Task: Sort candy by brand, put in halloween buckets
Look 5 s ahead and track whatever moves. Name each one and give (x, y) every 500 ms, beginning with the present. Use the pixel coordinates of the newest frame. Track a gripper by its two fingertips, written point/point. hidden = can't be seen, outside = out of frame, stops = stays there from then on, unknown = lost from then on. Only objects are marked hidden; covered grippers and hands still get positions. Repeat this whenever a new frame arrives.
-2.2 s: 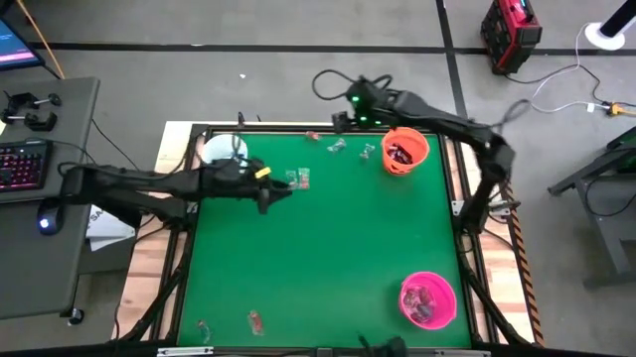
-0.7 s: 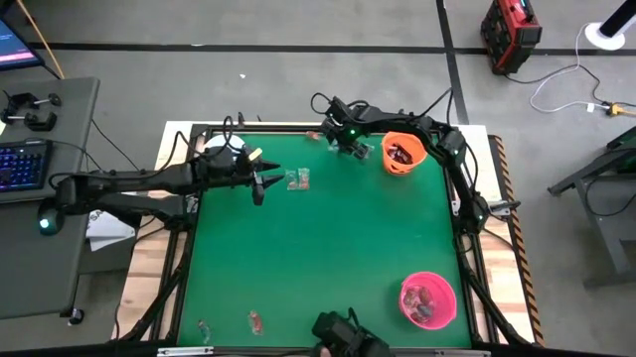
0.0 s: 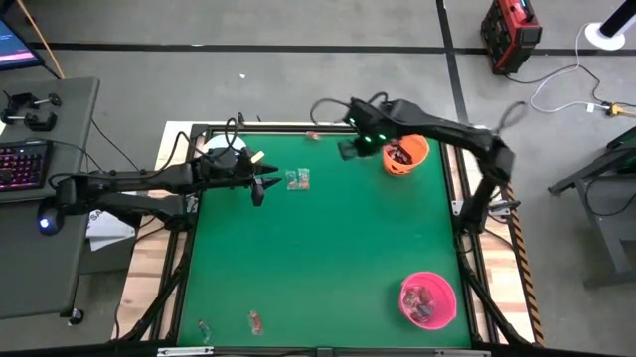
clear-wrapped candy: hidden hidden (426, 282) (424, 290) (422, 299) stops
red wrapped candy: (255, 323) (255, 323) (255, 323) (255, 323) (255, 323) (255, 323) (262, 312) (269, 300) (321, 272) (387, 273) (415, 289)
robot's left gripper: (278, 170)/(281, 179) (280, 168)/(284, 173) (294, 185)/(297, 192) (298, 229)/(297, 239) (269, 278)/(263, 289) (260, 317)/(250, 326) (256, 312)/(246, 321) (253, 306)/(252, 307) (313, 256)/(313, 256) (386, 271)/(386, 271) (411, 284)/(411, 284)
robot's right gripper: (358, 155)/(358, 155) (404, 223)/(404, 223) (436, 289)/(436, 289) (427, 306)/(432, 304) (407, 302)/(422, 296) (412, 305)/(424, 295) (412, 305)/(423, 294) (403, 301)/(413, 290) (398, 252)/(403, 237) (399, 222)/(406, 206) (396, 211)/(405, 197)

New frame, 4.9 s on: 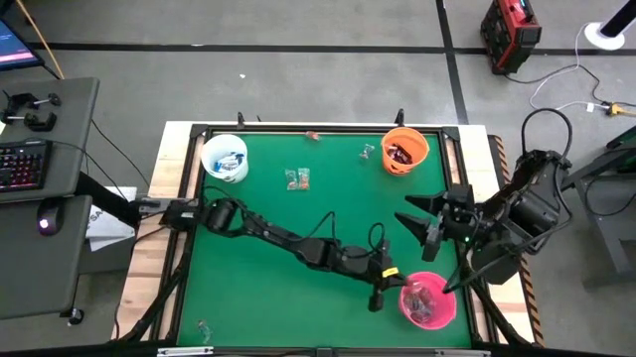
orange halloween bucket: (404, 151) (404, 151) (404, 151) (404, 151) (404, 151) (404, 151) (406, 151) (407, 152) (413, 154) stops
robot's left gripper: (410, 283)/(410, 283) (412, 281)/(412, 291) (381, 271)/(378, 285) (316, 267)/(317, 280) (288, 230)/(292, 241) (276, 174)/(278, 185) (273, 162)/(277, 172) stops
robot's right gripper: (396, 213)/(405, 199) (394, 209)/(404, 195) (395, 210)/(404, 196) (386, 212)/(397, 200) (331, 185)/(346, 177) (345, 136)/(360, 139) (333, 144)/(347, 145) (343, 142)/(357, 145) (355, 148)/(369, 149) stops

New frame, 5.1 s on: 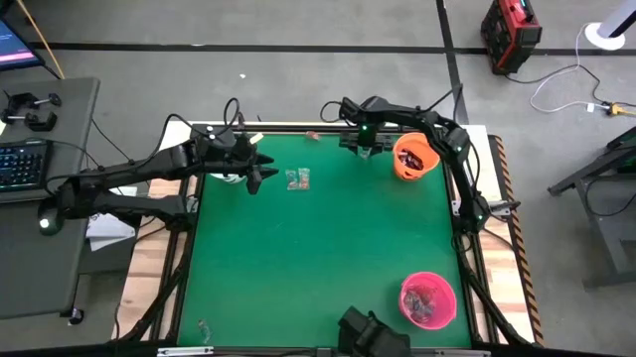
clear-wrapped candy: (364, 153) (359, 160) (375, 199) (399, 255) (417, 304) (421, 310) stops
clear-wrapped candy: (204, 330) (204, 330) (204, 330) (204, 330) (204, 330) (204, 330) (204, 330) hidden hidden (238, 311) (295, 270)
robot's left gripper: (273, 161)/(277, 171) (273, 162)/(277, 171) (272, 160)/(277, 170) (272, 157)/(277, 167) (271, 154)/(276, 164) (272, 156)/(277, 166) (273, 229)/(273, 238) (195, 322)/(194, 336) (205, 312)/(201, 326) (234, 297)/(233, 304) (289, 266)/(289, 266)
robot's right gripper: (357, 154)/(369, 155) (356, 160)/(361, 160) (356, 175)/(357, 175) (412, 282)/(413, 281) (432, 308)/(433, 307) (418, 304)/(431, 291) (415, 256)/(429, 244) (401, 247)/(412, 231) (397, 246)/(409, 231) (395, 244)/(408, 231) (389, 233)/(402, 220)

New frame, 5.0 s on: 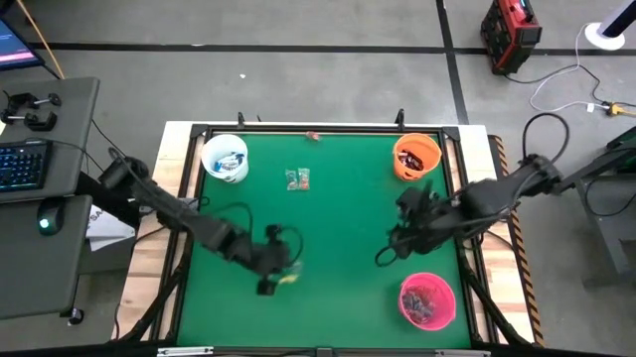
clear-wrapped candy: (295, 270) (367, 265) (392, 275) (410, 287) (414, 297) stops
robot's left gripper: (289, 266)/(289, 266) (363, 256)/(363, 256) (406, 276)/(406, 276) (410, 283)/(410, 283) (418, 290)/(418, 290) (416, 281)/(414, 292) (357, 244)/(356, 256) (289, 213)/(293, 222) (265, 175)/(271, 183) (258, 161)/(264, 169) (260, 162)/(266, 170)
robot's right gripper: (389, 233)/(402, 220) (393, 206)/(406, 194) (392, 199)/(405, 188) (392, 198)/(405, 187) (392, 198)/(405, 187) (392, 198)/(405, 186) (390, 190)/(404, 179) (374, 166)/(390, 158) (299, 161)/(312, 158) (298, 174)/(311, 174) (312, 178)/(313, 178)

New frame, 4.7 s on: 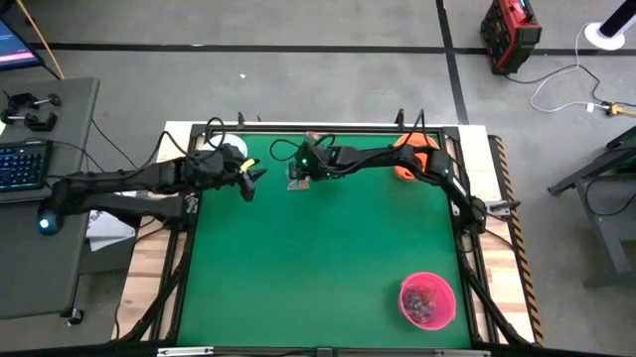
red wrapped candy: (304, 178) (323, 181) (367, 176) (398, 241) (420, 290) (426, 304) stops
robot's left gripper: (259, 161)/(265, 170) (259, 159)/(265, 167) (266, 144)/(273, 151) (294, 139)/(299, 147) (307, 136)/(311, 145) (305, 137)/(310, 147) (269, 124)/(274, 134) (259, 122)/(265, 132) stops
robot's right gripper: (301, 174)/(313, 175) (322, 174)/(322, 174) (358, 164)/(358, 164) (395, 240)/(395, 240) (425, 292)/(425, 292) (422, 298)/(431, 292) (344, 231)/(352, 222) (296, 187)/(306, 189) (289, 182)/(301, 183) (289, 184)/(300, 185) (301, 184)/(301, 184)

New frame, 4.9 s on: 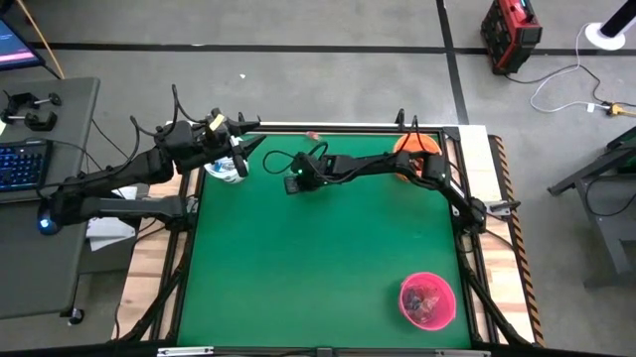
clear-wrapped candy: (291, 179) hidden hidden (420, 315) (425, 313) stops
robot's left gripper: (260, 124)/(265, 134) (256, 118)/(262, 128) (281, 124)/(286, 134) (289, 122)/(294, 133) (287, 118)/(292, 128) (269, 111)/(273, 121) (258, 110)/(262, 120) (256, 109)/(262, 117) (255, 107)/(261, 115) (257, 116)/(263, 123) (263, 125)/(267, 134)
robot's right gripper: (299, 185)/(300, 185) (323, 179)/(323, 179) (379, 242)/(379, 242) (438, 304)/(438, 304) (420, 298)/(428, 293) (338, 187)/(348, 181) (306, 128)/(317, 128) (306, 137)/(317, 132) (309, 140)/(310, 139) (332, 124)/(332, 124) (374, 149)/(374, 149)

